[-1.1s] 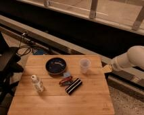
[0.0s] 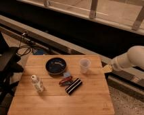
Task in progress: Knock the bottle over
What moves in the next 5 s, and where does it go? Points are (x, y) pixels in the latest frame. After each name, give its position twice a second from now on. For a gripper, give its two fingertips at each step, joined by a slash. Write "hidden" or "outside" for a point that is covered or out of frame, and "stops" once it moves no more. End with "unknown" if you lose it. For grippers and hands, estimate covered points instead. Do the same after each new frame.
robot's right gripper: (101, 72)/(111, 65) (101, 72)/(111, 65) (101, 72)/(111, 65) (101, 71)/(111, 63) (101, 70)/(111, 62) (103, 68)/(110, 62) (105, 65)/(105, 64) (89, 71)/(90, 69) (83, 74)/(87, 66) (82, 72)/(85, 65) (80, 70)/(84, 62)

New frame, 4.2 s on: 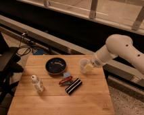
robot's right gripper: (84, 73)/(88, 65) (81, 71)/(84, 64) (79, 70)/(83, 63) (67, 73)/(67, 73) (58, 83)/(59, 80) (54, 80)/(54, 79) (50, 80)/(50, 78) (46, 79)/(47, 78) (44, 80)/(45, 78) (41, 81)/(42, 79) (39, 81)/(40, 80)

